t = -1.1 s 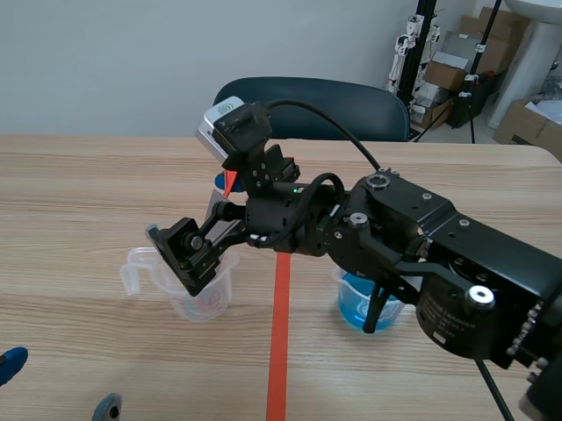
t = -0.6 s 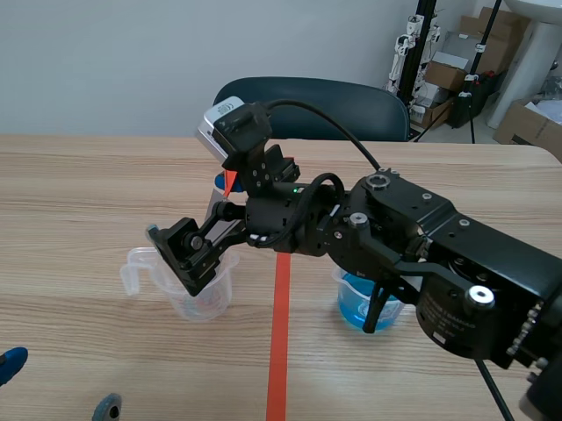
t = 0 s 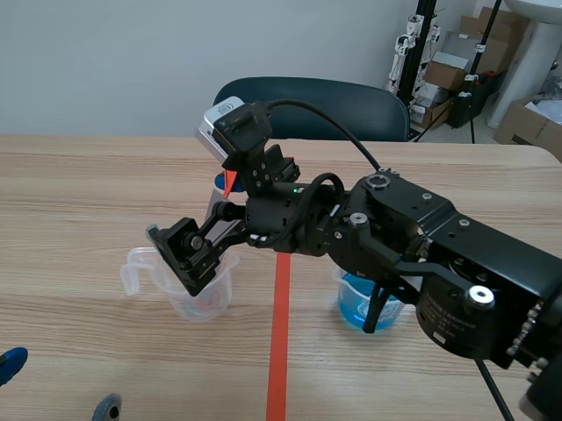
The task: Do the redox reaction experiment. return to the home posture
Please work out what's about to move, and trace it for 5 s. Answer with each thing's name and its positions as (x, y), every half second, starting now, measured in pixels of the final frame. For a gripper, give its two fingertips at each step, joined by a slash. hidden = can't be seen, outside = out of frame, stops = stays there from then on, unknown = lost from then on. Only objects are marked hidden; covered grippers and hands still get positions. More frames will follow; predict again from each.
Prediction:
robot's left gripper: (14, 357)/(99, 397) outside outside outside outside/(7, 200) (31, 135)/(82, 217) (41, 147)/(91, 233) stops
robot's right gripper: (158, 228)/(220, 181) (163, 204)/(227, 160) (188, 144)/(260, 88) (305, 131)/(381, 73) (422, 137)/(512, 76) (477, 164)/outside (475, 262)/outside (444, 292)/(520, 191) (444, 248)/(526, 150) (446, 256)/(526, 157) (446, 255)/(525, 156)

